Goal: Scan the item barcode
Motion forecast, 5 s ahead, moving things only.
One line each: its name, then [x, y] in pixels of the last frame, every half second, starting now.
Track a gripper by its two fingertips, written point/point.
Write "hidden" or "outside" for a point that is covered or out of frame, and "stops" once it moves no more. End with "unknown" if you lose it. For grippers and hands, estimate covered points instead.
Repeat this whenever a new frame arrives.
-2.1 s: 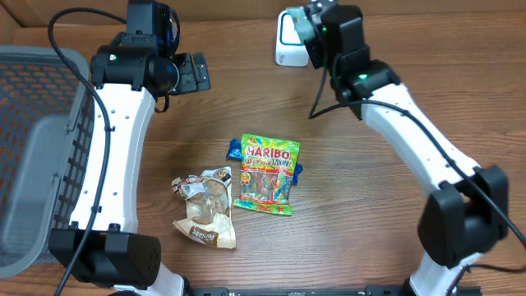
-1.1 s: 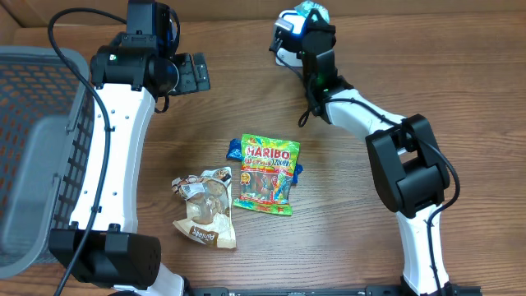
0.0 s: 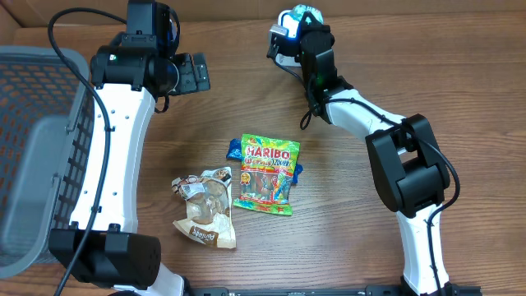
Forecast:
light teal packet: [306, 16] [301, 17] [303, 18] [325, 46] [347, 73] [414, 109] [427, 132] stops
robot's right gripper: [306, 18]/[306, 17] [304, 18]/[304, 18] [304, 25]/[304, 25] [297, 42]/[297, 42] [376, 75]/[376, 75] [435, 124]/[435, 124] [433, 119]/[448, 129] [366, 97]/[384, 103] [296, 153]/[315, 157] [271, 178]/[295, 185] [276, 184]/[281, 186]

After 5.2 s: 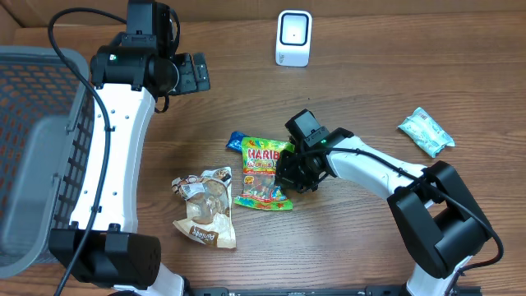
green Haribo candy bag: [266, 173] [300, 152] [352, 111] [340, 133] [328, 149] [324, 155] [324, 155] [324, 155] [320, 171] [315, 187] [313, 196]
robot's right gripper: [277, 185]/[277, 185] [311, 165]/[311, 165] [379, 120]/[379, 120] [321, 157]/[331, 142] [291, 186]/[310, 169] [353, 110]/[382, 116] [341, 125]/[368, 117] [333, 134]/[350, 126] [330, 166]/[341, 169] [324, 164]/[347, 164] [322, 188]/[326, 187]

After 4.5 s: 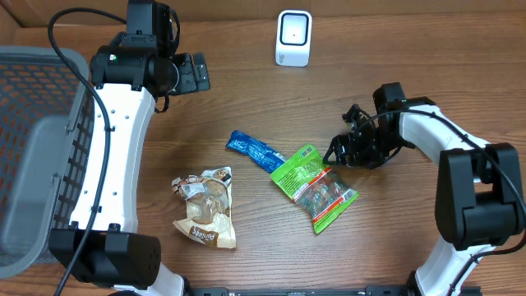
green Haribo candy bag: [315, 187] [313, 196] [297, 185] [286, 124] [285, 117] [292, 115] [323, 118] [373, 113] [359, 123] [344, 134] [335, 140]
robot's right gripper: [324, 164]/[347, 164] [322, 188]/[326, 187] [306, 172]/[306, 172] [300, 107]/[300, 107] [300, 104]/[300, 104] [301, 101]/[301, 101] [332, 113]/[332, 113] [369, 104]/[369, 104] [306, 141]/[328, 135] [288, 124]/[323, 113] [328, 137]/[360, 125]

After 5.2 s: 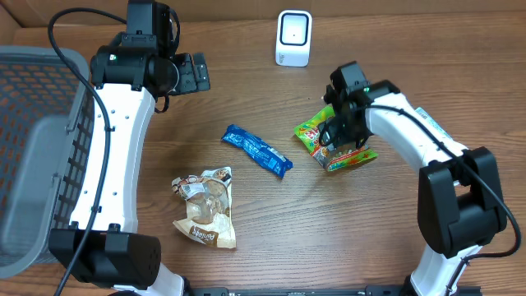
green Haribo candy bag: [335, 140] [335, 135] [330, 91] [319, 14] [311, 14] [303, 13] [297, 5] [300, 3] [302, 4] [302, 4] [296, 4]
robot's right gripper: [327, 142]/[356, 131] [337, 141]/[339, 140] [329, 97]/[329, 97] outside [313, 7]/[313, 7] [309, 8]/[309, 8] outside outside outside outside outside

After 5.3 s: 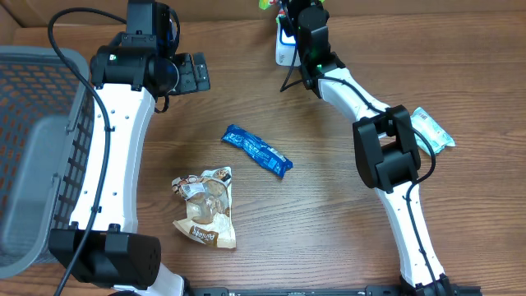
green Haribo candy bag: [293, 3] [289, 9] [284, 25] [329, 56] [434, 79] [452, 111] [463, 121] stops
robot's right gripper: outside [292, 1]/[292, 1] [299, 11]/[302, 9] [312, 81]/[312, 81] [453, 87]/[453, 87] [432, 102]/[452, 115] [319, 87]/[344, 85] [273, 148]/[296, 139] [271, 159]/[281, 155] [256, 173]/[264, 170] [260, 169]/[267, 168]

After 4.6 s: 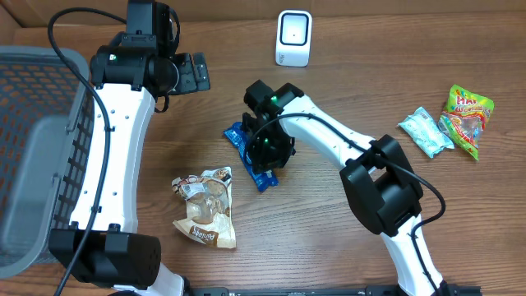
blue snack bar packet: [251, 156] [257, 151] [286, 130] [301, 107] [301, 107] [299, 108] [297, 106] [297, 106] [294, 105] [297, 126] [298, 140]
robot's right gripper: [255, 173]/[263, 171] [264, 169]/[271, 167] [308, 131]/[315, 128] [287, 89]/[300, 88] [277, 106]/[290, 110] [307, 141]/[317, 141] [290, 100]/[307, 109] [261, 106]/[285, 122] [280, 114]/[286, 117] [296, 151]/[297, 151] [290, 161]/[308, 148]

